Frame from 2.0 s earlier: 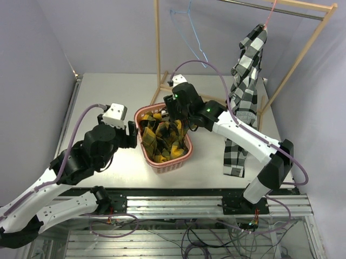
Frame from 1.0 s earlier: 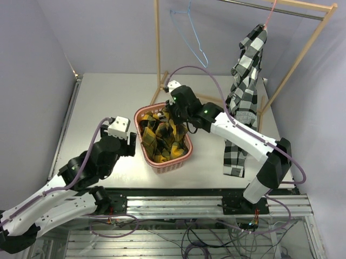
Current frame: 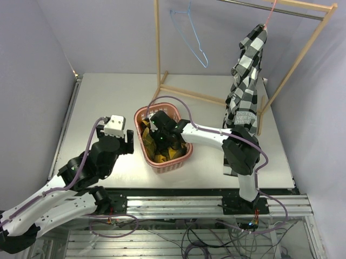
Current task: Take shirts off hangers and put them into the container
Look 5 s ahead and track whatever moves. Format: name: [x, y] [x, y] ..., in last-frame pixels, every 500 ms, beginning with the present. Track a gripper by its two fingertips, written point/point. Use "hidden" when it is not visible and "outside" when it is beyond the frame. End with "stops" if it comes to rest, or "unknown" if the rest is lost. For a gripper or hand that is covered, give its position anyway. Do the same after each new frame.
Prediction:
black and white checkered shirt: [243, 100] [243, 100] [243, 100] [243, 100] [243, 100] [243, 100] [243, 100] [242, 99] [245, 98] [250, 94] [254, 92]
pink wire hanger: [258, 46] [258, 46] [258, 46] [258, 46] [258, 46] [258, 46] [258, 46] [256, 45] [259, 43] [268, 38] [273, 34]
left gripper: [100, 127]/[130, 131] [100, 127]/[131, 131] [100, 127]/[131, 131] [100, 127]/[131, 131] [100, 127]/[131, 131] [99, 127]/[129, 131] [101, 127]/[130, 131] [121, 120]/[145, 125] [146, 107]/[167, 113] [147, 101]/[169, 108] [148, 100]/[171, 108]
right gripper: [159, 148]/[156, 139] [174, 128]/[170, 114] [195, 109]/[191, 90] [230, 92]/[233, 67] [225, 70]/[231, 41] [244, 79]/[252, 52] [248, 83]/[253, 61] [250, 84]/[254, 67] [255, 79]/[258, 69] [264, 70]/[266, 64] [270, 67]/[273, 61]

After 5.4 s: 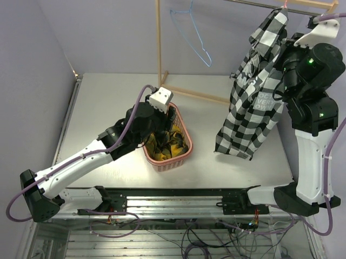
black and white checkered shirt: [256, 90] [252, 115] [250, 135] [254, 136] [251, 138] [247, 139] [245, 138] [244, 123] [241, 115] [237, 123] [232, 112]
pink wire hanger: [276, 31] [264, 64] [256, 93] [264, 103] [262, 107] [257, 109] [251, 104] [244, 84] [238, 77] [234, 86] [225, 77]
left gripper: [149, 99]/[173, 108] [160, 86]/[185, 98] [173, 75]/[199, 88] [195, 74]/[214, 87] [208, 84]/[219, 98] [220, 89]/[226, 98] [225, 88]/[229, 95] [218, 83]/[221, 88] [212, 83]/[216, 87] [214, 90]/[217, 94] [205, 85]/[209, 89]
right gripper: [275, 64]/[277, 58] [276, 92]/[277, 87] [281, 119]/[280, 113] [296, 134]/[295, 130] [294, 137]/[293, 132] [287, 136]/[286, 131] [282, 126]/[281, 121] [275, 116]/[277, 106] [270, 118]/[274, 103] [271, 121]/[276, 104] [254, 127]/[256, 109]

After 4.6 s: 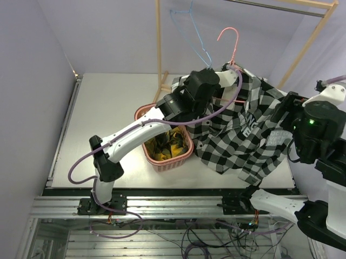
black and white checkered shirt: [236, 124] [230, 107] [228, 103] [230, 110] [232, 120] [235, 125] [237, 126] [239, 127] [237, 128] [216, 134] [214, 135]
pink wire hanger: [234, 87] [222, 72] [217, 70] [216, 80] [214, 95] [213, 104] [213, 108] [213, 111] [218, 106] [230, 97] [234, 101]
left gripper: [215, 91]/[218, 95] [202, 82]/[205, 86] [199, 81]/[202, 84] [199, 87]/[202, 91] [193, 99]/[196, 103] [189, 107]/[193, 111] [188, 112]/[191, 116] [186, 117]/[189, 121] [192, 109]/[196, 113] [208, 95]/[212, 99] [211, 95]/[214, 99]
right gripper: [272, 121]/[279, 104] [246, 130]/[246, 112] [231, 129]/[229, 112] [237, 121]/[235, 109] [264, 115]/[265, 107] [279, 110]/[281, 104] [283, 106]/[285, 101] [287, 103]/[290, 97] [285, 105]/[289, 98] [279, 120]/[280, 99] [272, 124]/[270, 104]

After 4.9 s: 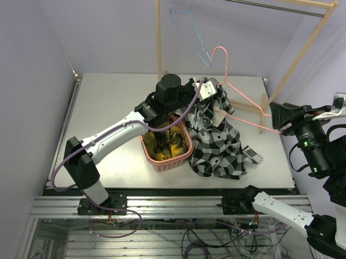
pink wire hanger: [234, 101] [230, 101] [227, 101] [228, 100] [232, 100] [239, 98] [246, 78] [246, 53] [254, 35] [261, 32] [258, 31]
left gripper: [211, 96]/[214, 99] [210, 95]/[213, 99] [208, 95]/[212, 98] [209, 93]/[213, 97] [206, 91]/[212, 96] [190, 90]/[202, 100] [156, 105]/[170, 114] [132, 113]/[148, 121] [125, 114]/[142, 122] stops
right gripper: [274, 124]/[271, 104] [263, 120]/[261, 107] [253, 117]/[250, 109] [249, 117]/[247, 112] [250, 118]/[247, 114] [253, 119]/[251, 114] [253, 117]/[254, 110] [245, 99]/[247, 91] [246, 78]/[248, 70] [252, 72]/[255, 64] [251, 71]/[254, 64]

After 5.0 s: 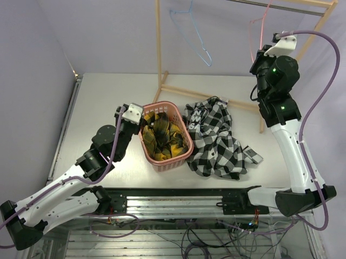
black and white checkered shirt: [216, 140] [216, 140] [216, 140] [216, 140] [216, 140] [215, 141] [213, 140] [210, 126] [199, 98] [200, 79] [198, 87]
pink wire hanger: [258, 31] [256, 34] [253, 37] stops
right gripper: [251, 71]/[255, 63] [244, 93]/[246, 76] [226, 135]/[229, 116] [218, 140]/[222, 120] [211, 143]/[213, 125] [205, 143]/[206, 128] [209, 136]/[210, 127] [212, 109]/[212, 105] [204, 71]/[205, 67] [217, 42]/[217, 38] [210, 43]/[210, 39]

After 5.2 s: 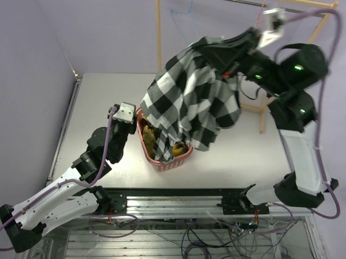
black and white checkered shirt: [191, 97] [177, 94] [163, 127] [162, 127] [164, 126] stops
left gripper: [116, 111]/[136, 117] [91, 114]/[114, 115] [88, 115]/[111, 116] [91, 114]/[114, 114] [95, 113]/[119, 114] [103, 112]/[130, 113] [118, 104]/[147, 110] [145, 72]/[168, 76] [166, 94]/[179, 98] [167, 97]/[175, 100] [163, 95]/[168, 96]
right gripper: [195, 51]/[196, 47] [181, 59]/[181, 55] [164, 113]/[164, 109] [160, 137]/[159, 132] [160, 146]/[158, 141] [162, 145]/[158, 135] [176, 138]/[176, 119] [211, 147]/[205, 133] [222, 151]/[216, 136] [222, 154]/[217, 138] [220, 154]/[214, 139]

